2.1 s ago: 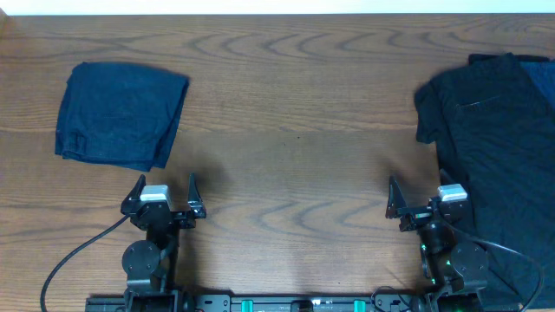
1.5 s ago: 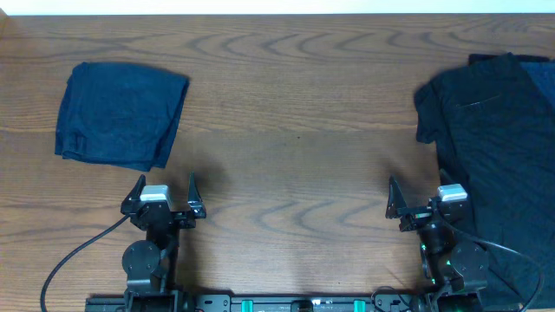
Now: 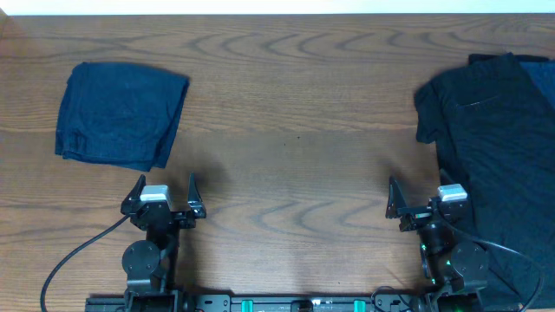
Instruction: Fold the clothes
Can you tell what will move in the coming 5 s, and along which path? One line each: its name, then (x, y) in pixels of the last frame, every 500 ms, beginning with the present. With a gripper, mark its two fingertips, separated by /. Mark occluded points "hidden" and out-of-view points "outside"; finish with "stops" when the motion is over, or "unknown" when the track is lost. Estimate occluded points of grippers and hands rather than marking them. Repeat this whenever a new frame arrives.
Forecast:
robot's right gripper: (393, 177)/(439, 170) (395, 176)/(441, 171) (411, 167)/(461, 163) (448, 97)/(512, 98) (469, 27)/(529, 25) (460, 62)/(488, 57) (444, 82)/(472, 76) (435, 94)/(459, 89) (440, 96)/(455, 93) (448, 89)/(448, 89) (459, 73)/(459, 73)

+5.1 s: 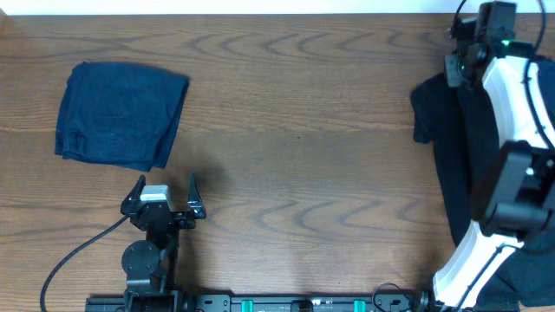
dark shorts: (505, 170) (465, 146) (411, 156) (358, 166) (326, 172) stops
robot's right gripper: (461, 68)/(461, 68) (387, 61)/(387, 61) (281, 109)/(282, 109) (229, 165)/(229, 165) (206, 192)/(223, 170) (276, 131)/(303, 115) (405, 111)/(407, 111) (430, 131)/(430, 131) (430, 132)/(430, 132) (457, 120)/(463, 122) (468, 85)/(475, 88)

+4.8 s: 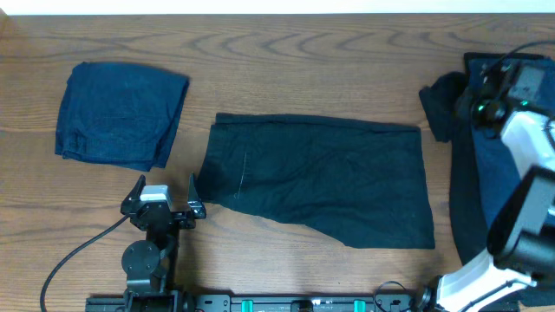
dark shorts: (326, 172) (326, 172) (326, 172) (325, 171) (322, 166) (321, 165) (317, 164) (313, 161) (309, 157) stops
robot's right gripper: (458, 101)/(467, 105) (436, 109)/(436, 109) (396, 138)/(396, 138) (375, 152)/(375, 152) (366, 134)/(368, 134) (325, 115)/(325, 115) (264, 159)/(264, 159) (254, 145)/(254, 145) (271, 127)/(285, 120) (397, 95)/(428, 96) (412, 105)/(432, 109)

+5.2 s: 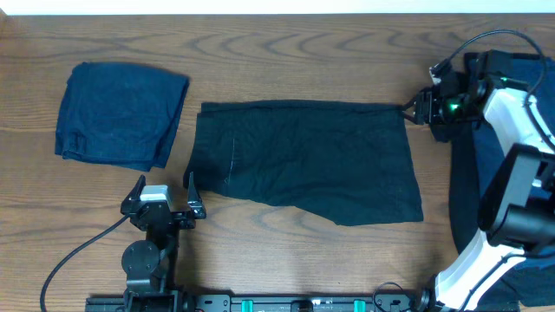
robot's right gripper: (402, 111)/(419, 113) (379, 109)/(399, 106) (382, 110)/(404, 102) (386, 114)/(403, 108) (393, 115)/(396, 114) (377, 128)/(377, 128) (358, 142)/(359, 141) (356, 140)/(373, 131) (362, 132)/(381, 121) (369, 126)/(387, 116) (376, 122)/(388, 116)

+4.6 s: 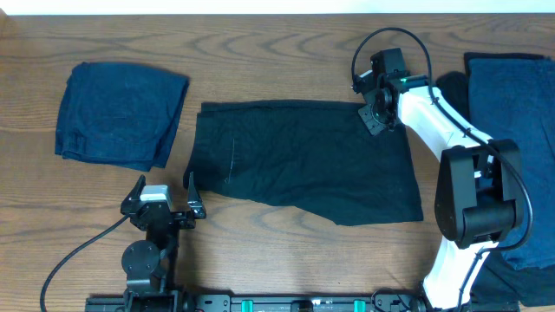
robot's left gripper: (145, 177)/(191, 175) (145, 177)/(191, 175) (145, 177)/(191, 175) (145, 177)/(191, 175) (145, 177)/(191, 175) (146, 169)/(195, 170) (151, 106)/(198, 107) (180, 115)/(199, 115) (188, 120)/(206, 120) (194, 120)/(210, 119) (196, 120)/(210, 119)
robot's right gripper: (370, 123)/(385, 114) (379, 122)/(390, 116) (391, 119)/(391, 119) (386, 123)/(386, 123) stops

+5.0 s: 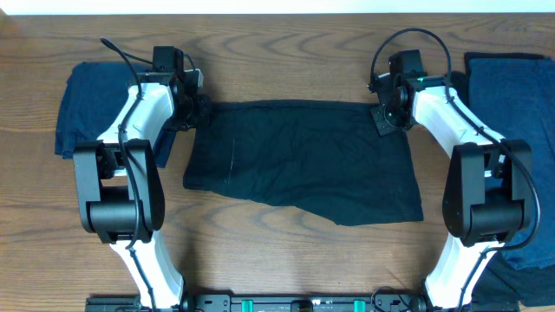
dark shorts: (309, 157) (309, 157) (308, 158) (308, 158) (307, 150) (306, 125) (305, 111) (301, 118) (298, 127) (300, 144) (302, 152)
robot's left gripper: (196, 120)/(210, 119) (202, 121)/(203, 121) (196, 139)/(197, 139) (214, 182)/(214, 181) (217, 182)/(218, 182) (215, 151)/(216, 151) (212, 131)/(213, 131) (196, 136)/(197, 135) (184, 194)/(185, 194) (174, 210)/(182, 207) (179, 209)/(195, 203)
robot's right gripper: (385, 124)/(385, 123) (385, 124)/(385, 124) (391, 134)/(391, 134) (383, 161)/(383, 161) (377, 170)/(377, 170) (377, 135)/(377, 135) (374, 114)/(374, 114) (400, 114)/(400, 114) (406, 184)/(406, 184) (407, 220)/(407, 220) (382, 230)/(425, 246)

